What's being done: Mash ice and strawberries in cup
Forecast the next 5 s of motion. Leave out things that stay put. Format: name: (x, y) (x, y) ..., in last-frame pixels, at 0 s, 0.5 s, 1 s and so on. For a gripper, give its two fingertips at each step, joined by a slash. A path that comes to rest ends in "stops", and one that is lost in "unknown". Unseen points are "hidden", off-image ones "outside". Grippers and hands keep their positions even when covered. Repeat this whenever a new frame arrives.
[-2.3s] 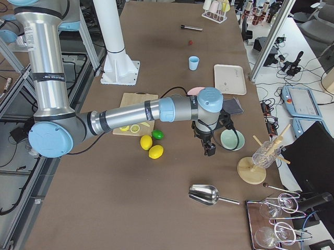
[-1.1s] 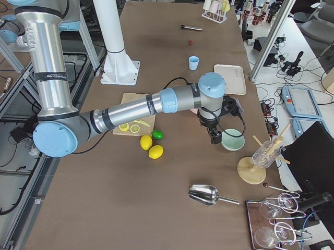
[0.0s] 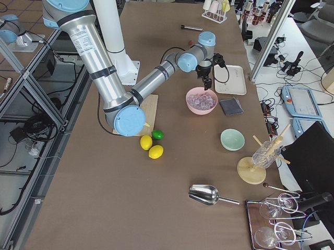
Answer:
clear ice cube: (199, 104) (199, 104) (199, 104) (199, 104) (199, 104) (199, 104) (199, 104) (199, 104) (199, 104) (203, 101) (203, 84)
robot's right gripper: (199, 79)/(206, 90) (195, 86)/(200, 95) (199, 93)/(205, 101) (200, 96)/(205, 104) (196, 95)/(202, 104) (194, 96)/(199, 104) (193, 98)/(197, 104) (194, 99)/(197, 104) (196, 101)/(198, 104) (198, 100)/(200, 103) (205, 81)/(207, 84)

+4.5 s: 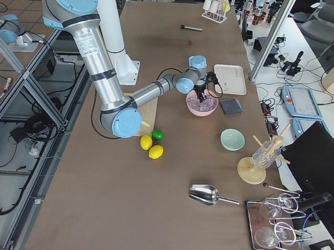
clear ice cube: (203, 101) (203, 83) (202, 64) (200, 56) (197, 57) hidden hidden hidden hidden hidden hidden
robot's right gripper: (199, 100)/(201, 102) (205, 80)/(207, 82) (202, 59)/(203, 62) (198, 50)/(199, 53) (196, 55)/(197, 57) (194, 55)/(195, 58) (200, 50)/(202, 57) (213, 55)/(217, 62) (217, 76)/(220, 86) (213, 88)/(215, 98) (209, 92)/(208, 102)

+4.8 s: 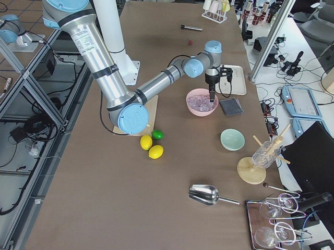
robot's right gripper: (211, 92)/(211, 102) (205, 92)/(204, 102) (203, 97)/(202, 106) (204, 98)/(203, 107) (205, 100)/(205, 110) (204, 101)/(203, 111) stops

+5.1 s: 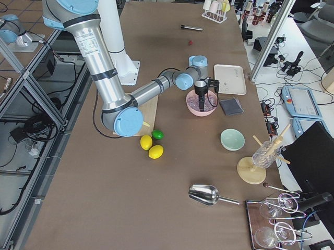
clear ice cube: (203, 109) (204, 109) (204, 109) (204, 100) (202, 85) (201, 70) (199, 60) (197, 57) (195, 54) (195, 58) hidden
robot's right gripper: (202, 102)/(202, 111) (202, 106)/(202, 110) (203, 107)/(203, 110) (204, 105)/(204, 107) (205, 91)/(205, 93) (201, 70)/(201, 72) (197, 53)/(197, 54) (193, 49)/(193, 51) (194, 54)/(194, 56) (194, 56)/(194, 58) (196, 52)/(197, 58)

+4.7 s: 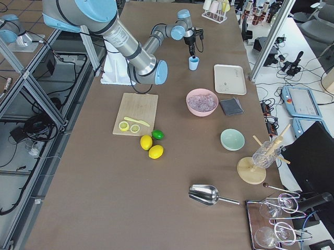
robot's right gripper: (194, 56)/(194, 58) (200, 50)/(200, 57) (201, 62)/(204, 71) (195, 79)/(198, 89) (194, 93)/(199, 102) (193, 96)/(198, 105) (192, 98)/(196, 107) (190, 97)/(194, 106) (189, 98)/(193, 107) (189, 99)/(192, 107) (190, 101)/(192, 106)

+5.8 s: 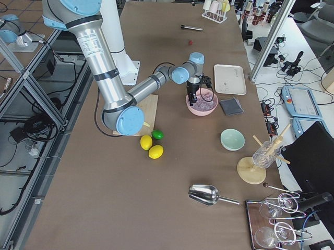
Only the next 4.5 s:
clear ice cube: (193, 105) (196, 99) (199, 93) (200, 77) (200, 62) (198, 56) (196, 57) (196, 59) hidden hidden
robot's left gripper: (195, 2)/(193, 6) (195, 2)/(193, 6) (195, 2)/(193, 6) (195, 2)/(193, 6) (195, 4)/(193, 7) (196, 4)/(193, 8) (195, 5)/(193, 9) (195, 5)/(193, 9) (197, 7)/(195, 10) (198, 18)/(196, 21)
robot's right gripper: (190, 102)/(191, 106) (190, 102)/(192, 105) (197, 91)/(198, 94) (205, 65)/(205, 68) (203, 54)/(203, 56) (197, 53)/(197, 56) (196, 55)/(195, 57) (196, 56)/(195, 59) (199, 54)/(198, 60) (206, 50)/(207, 59)

